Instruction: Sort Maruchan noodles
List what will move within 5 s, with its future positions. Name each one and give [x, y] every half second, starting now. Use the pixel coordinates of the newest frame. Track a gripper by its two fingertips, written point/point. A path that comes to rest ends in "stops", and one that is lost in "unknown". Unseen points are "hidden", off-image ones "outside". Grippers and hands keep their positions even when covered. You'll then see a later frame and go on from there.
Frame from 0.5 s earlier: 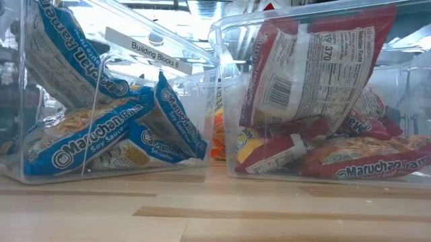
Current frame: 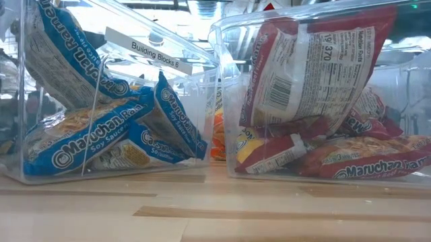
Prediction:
robot's left gripper: [105, 39]/[105, 39] [105, 40]/[105, 40] [105, 48]/[105, 48] [104, 57]/[104, 57] stops
robot's right gripper: [307, 27]/[307, 27] [333, 19]/[332, 20] [322, 50]/[322, 50] [340, 68]/[340, 68] [345, 71]/[344, 72] stops

